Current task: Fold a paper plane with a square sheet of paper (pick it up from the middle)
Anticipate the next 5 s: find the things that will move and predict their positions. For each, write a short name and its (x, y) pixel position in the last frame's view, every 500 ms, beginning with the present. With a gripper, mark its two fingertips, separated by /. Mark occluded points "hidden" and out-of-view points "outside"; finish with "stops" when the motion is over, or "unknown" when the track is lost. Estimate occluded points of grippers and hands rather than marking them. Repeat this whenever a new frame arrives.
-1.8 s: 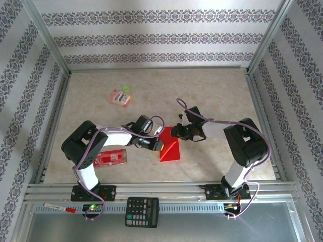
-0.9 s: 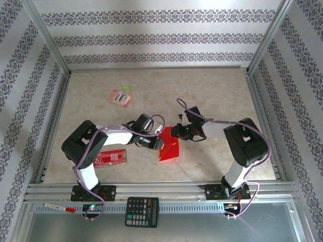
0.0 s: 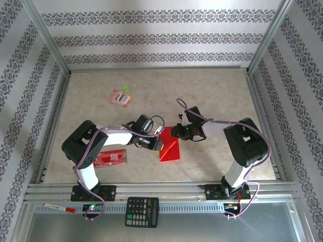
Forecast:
robot's right gripper: (171, 135)/(174, 136) (171, 135)/(174, 136) (174, 133)/(178, 135) (167, 153)/(168, 154) (160, 155)/(162, 156) (161, 156)/(163, 157) (161, 157)/(163, 157) (161, 158)/(162, 158) (159, 159)/(160, 159) (158, 162)/(159, 162) (165, 150)/(166, 150)

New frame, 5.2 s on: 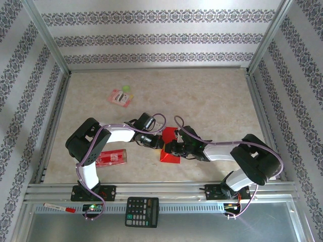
robot's left gripper: (163, 147)/(163, 147) (163, 147)/(163, 147) (163, 147)/(163, 147) (163, 147)/(163, 147) (163, 147)/(163, 147) (157, 143)/(161, 144) (159, 150)/(159, 150) (167, 155)/(167, 155) (165, 157)/(165, 157) stops
robot's right gripper: (164, 150)/(165, 150) (168, 149)/(169, 149) (170, 145)/(171, 146) stops

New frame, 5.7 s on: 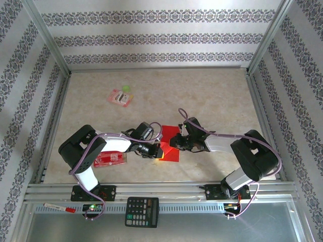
robot's left gripper: (162, 158)/(162, 158) (162, 158)/(162, 158) (162, 158)/(162, 158) (162, 158)/(162, 158) (162, 158)/(162, 158) (162, 158)/(162, 158) (162, 157)/(164, 157) (166, 152)/(166, 152) (164, 154)/(164, 154) (159, 155)/(160, 155) (156, 156)/(157, 156)
robot's right gripper: (169, 145)/(171, 146) (166, 152)/(167, 152) (165, 153)/(165, 153) (166, 151)/(167, 152) (172, 146)/(172, 147) (179, 140)/(179, 140) (179, 136)/(180, 137) (171, 145)/(171, 145) (171, 144)/(171, 144) (172, 144)/(172, 144) (171, 140)/(172, 141)

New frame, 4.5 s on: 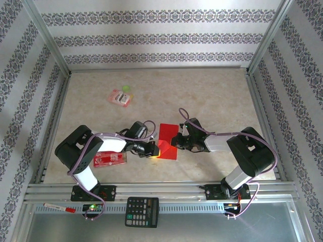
red folded paper sheet: (168, 142) (168, 141) (169, 139) (168, 139) (168, 139) (168, 138) (168, 139) (169, 139) (172, 137) (177, 136) (164, 142)
robot's left gripper: (159, 155)/(160, 155) (156, 156)/(157, 155) (163, 141)/(163, 141) (161, 142)/(161, 142) (161, 142)/(161, 142) (161, 142)/(161, 142) (161, 142)/(161, 142) (161, 142)/(161, 142) (158, 131)/(163, 129) (140, 123)/(144, 120) (149, 130)/(153, 127)
robot's right gripper: (172, 144)/(172, 144) (171, 140)/(172, 140) (179, 145)/(184, 146) (175, 152)/(180, 153) (173, 152)/(179, 153) (170, 150)/(175, 151) (170, 148)/(176, 149) (175, 151)/(176, 151) (184, 136)/(184, 136) (174, 147)/(174, 147) (162, 154)/(162, 154)

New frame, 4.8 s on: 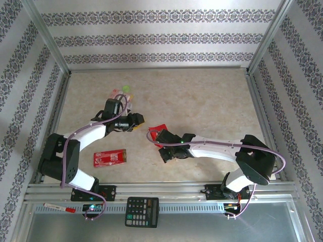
robot's left gripper: (142, 125)/(146, 122) (157, 129)/(160, 127) (156, 134)/(159, 132) (158, 132)/(160, 131) (160, 131)/(162, 130) (160, 131)/(163, 131) (163, 132)/(165, 131) stops
robot's right gripper: (165, 153)/(165, 153) (160, 154)/(161, 154) (158, 154)/(161, 152) (159, 152)/(163, 151) (160, 150)/(164, 149) (163, 149)/(164, 149) (165, 145)/(165, 145) (168, 144)/(169, 143) (172, 142)/(172, 142) stops

